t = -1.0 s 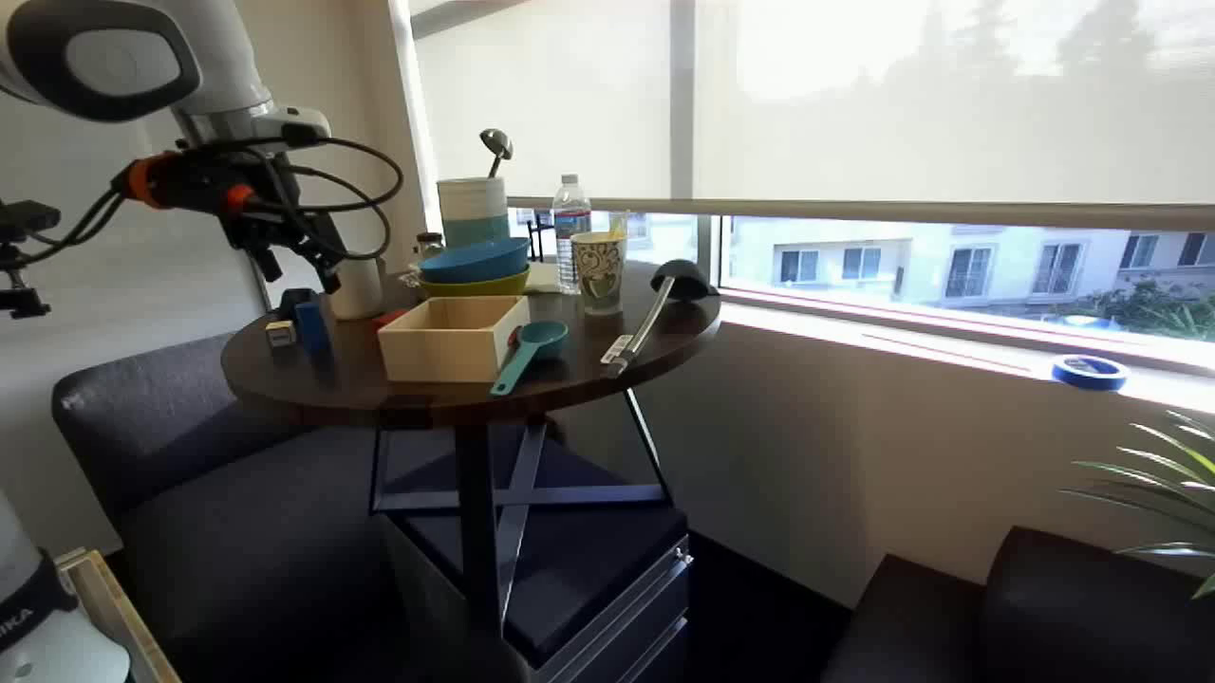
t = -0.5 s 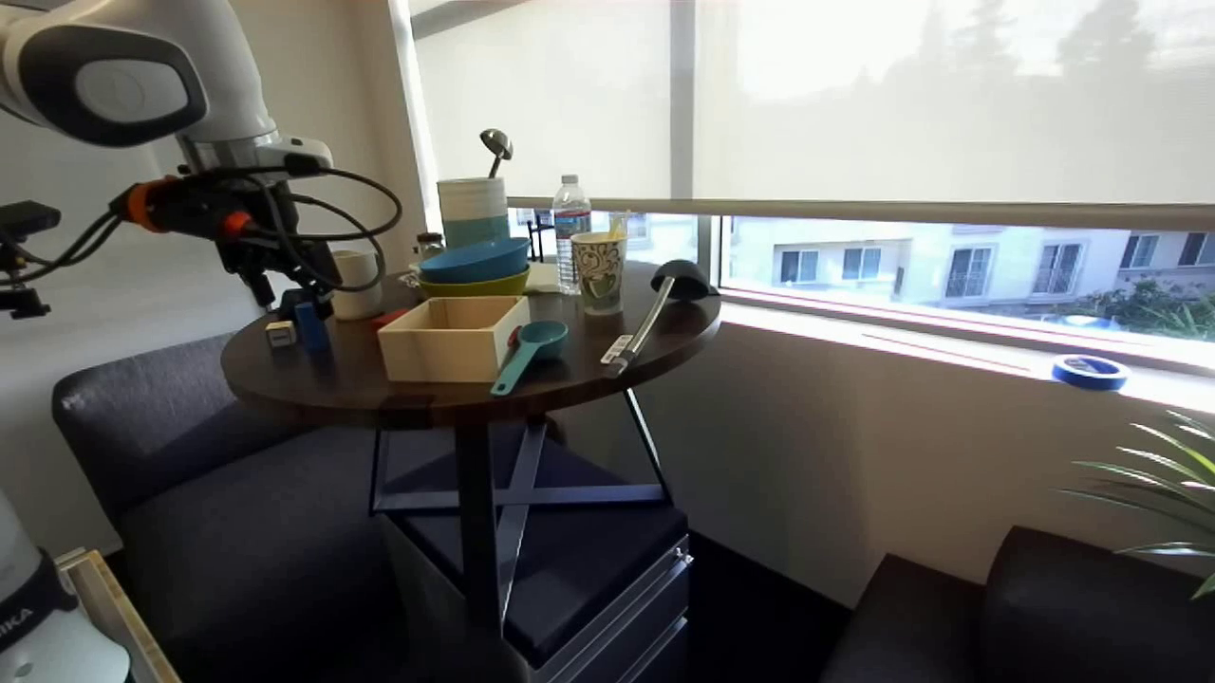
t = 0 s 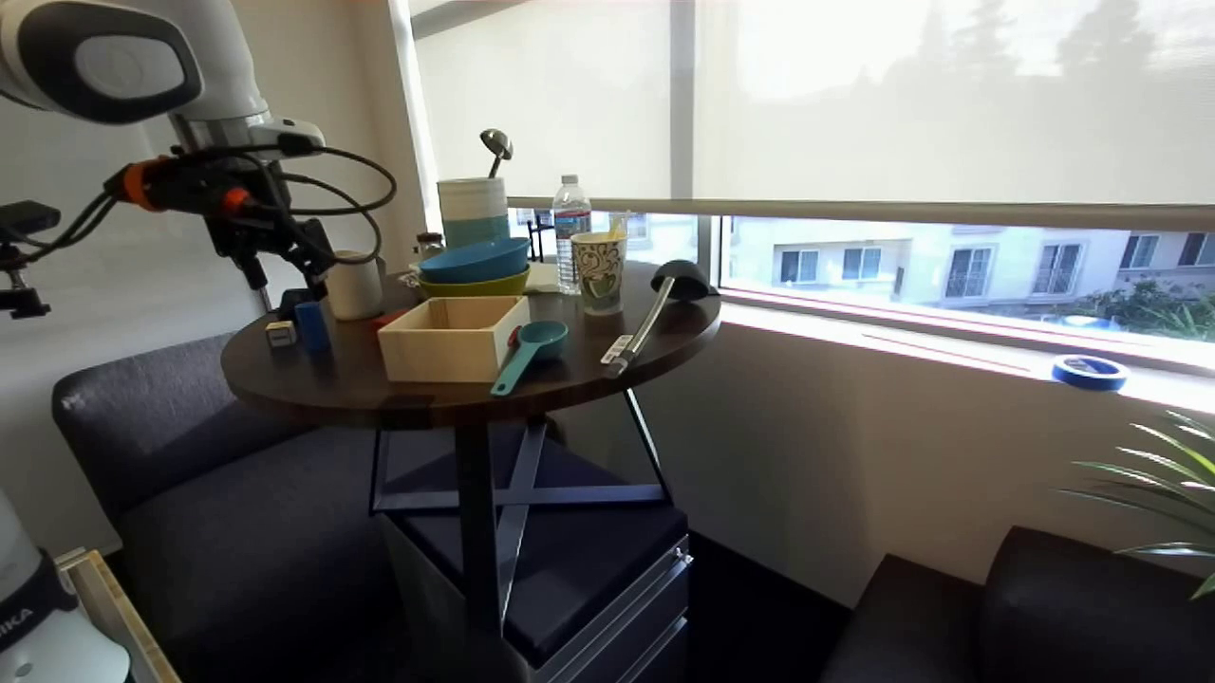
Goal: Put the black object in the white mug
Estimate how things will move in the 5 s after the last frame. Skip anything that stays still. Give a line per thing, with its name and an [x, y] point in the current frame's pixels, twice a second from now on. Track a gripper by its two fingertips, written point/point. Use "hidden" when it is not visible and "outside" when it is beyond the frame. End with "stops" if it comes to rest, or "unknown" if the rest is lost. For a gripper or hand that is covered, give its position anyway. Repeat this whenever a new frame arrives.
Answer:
small black object: [298, 305] [298, 305] [298, 305] [298, 305] [298, 305] [297, 305] [283, 299] [269, 293] [291, 258] [316, 222] [334, 220]
gripper: [319, 297]/[264, 287] [277, 292]/[227, 275] [293, 291]/[254, 270] [300, 303]/[271, 280] [302, 310]/[275, 285] [303, 314]/[285, 294] [302, 308]/[295, 300] [271, 296]/[265, 289] [270, 254]/[262, 249] [312, 217]/[304, 213] [340, 222]/[323, 217]

